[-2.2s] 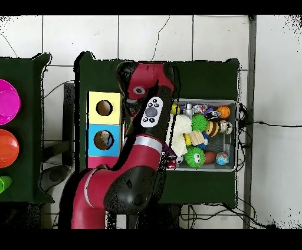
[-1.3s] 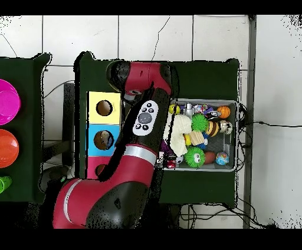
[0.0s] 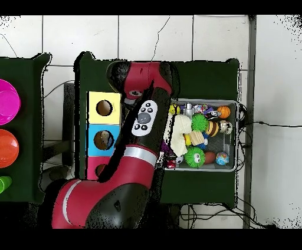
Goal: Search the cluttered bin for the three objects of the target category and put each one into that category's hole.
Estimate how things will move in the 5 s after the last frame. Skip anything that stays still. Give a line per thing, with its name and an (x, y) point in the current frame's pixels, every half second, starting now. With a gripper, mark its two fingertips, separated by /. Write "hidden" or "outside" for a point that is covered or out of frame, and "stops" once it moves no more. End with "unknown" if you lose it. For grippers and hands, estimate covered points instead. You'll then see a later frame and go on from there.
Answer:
gripper: (147, 113)/(155, 114) (144, 117)/(153, 118) (141, 118)/(150, 120) (144, 117)/(152, 119) (146, 116)/(155, 117) (148, 117)/(157, 119) (146, 118)/(155, 119) (142, 117)/(150, 119) (143, 120)/(151, 122) (147, 125)/(155, 126) (147, 123)/(155, 125)

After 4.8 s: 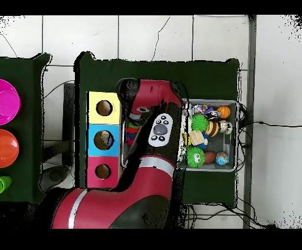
gripper: (147, 125)/(156, 127) (145, 117)/(154, 118) (144, 110)/(152, 112) (143, 114)/(152, 116) (142, 122)/(151, 123) (144, 125)/(153, 126) (145, 118)/(153, 119) (145, 109)/(153, 110) (144, 113)/(153, 114) (144, 119)/(152, 120) (144, 119)/(153, 120)

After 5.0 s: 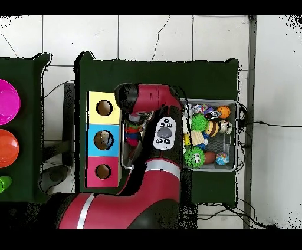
gripper: (144, 119)/(153, 120) (143, 120)/(152, 121) (144, 122)/(152, 123) (147, 124)/(155, 124) (147, 121)/(155, 121) (147, 114)/(155, 113) (151, 111)/(151, 111) (151, 112)/(151, 112) (150, 111)/(152, 111) (147, 112)/(156, 112) (147, 114)/(156, 114)

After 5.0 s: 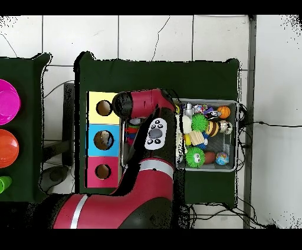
gripper: (147, 114)/(156, 114) (148, 116)/(157, 116) (150, 116)/(159, 116) (151, 116)/(160, 117) (151, 118)/(159, 118) (147, 125)/(156, 125) (145, 126)/(153, 127) (142, 116)/(150, 117) (143, 115)/(151, 116) (143, 115)/(151, 116) (143, 120)/(151, 121)

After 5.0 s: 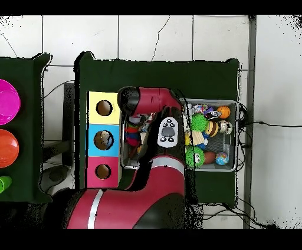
gripper: (143, 120)/(151, 121) (143, 121)/(152, 122) (145, 122)/(153, 123) (146, 122)/(154, 122) (148, 125)/(156, 125) (151, 132)/(157, 132) (154, 137)/(160, 136) (155, 137)/(159, 137) (155, 140)/(159, 140) (154, 140)/(159, 141) (151, 134)/(156, 134)

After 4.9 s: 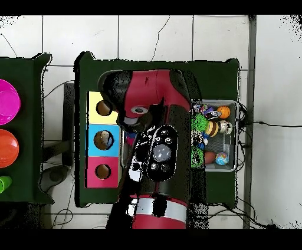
gripper: (152, 134)/(157, 135) (149, 126)/(154, 126) (149, 114)/(154, 114) (146, 118)/(151, 119) (139, 121)/(144, 121) (129, 119)/(133, 119) (111, 118)/(116, 118) (94, 118)/(99, 118) (91, 118)/(96, 119) stops

